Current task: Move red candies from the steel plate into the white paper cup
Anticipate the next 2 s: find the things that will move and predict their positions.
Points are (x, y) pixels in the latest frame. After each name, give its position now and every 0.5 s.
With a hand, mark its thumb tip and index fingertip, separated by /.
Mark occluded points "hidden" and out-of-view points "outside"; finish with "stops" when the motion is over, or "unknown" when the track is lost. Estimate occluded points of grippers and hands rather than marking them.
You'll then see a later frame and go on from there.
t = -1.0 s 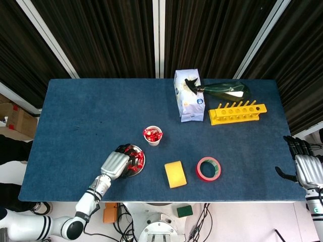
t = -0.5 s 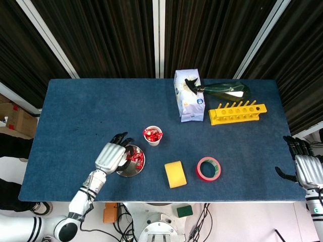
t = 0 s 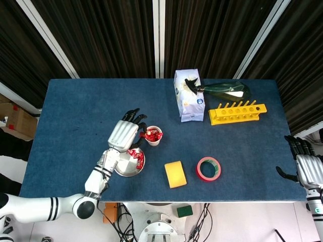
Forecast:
red wrapped candy: (143, 135) (148, 135) stops
left robot hand: (141, 138)/(145, 132) (148, 140)/(151, 133) (149, 141)/(153, 132) (149, 141)/(154, 126) (127, 146)/(133, 126)

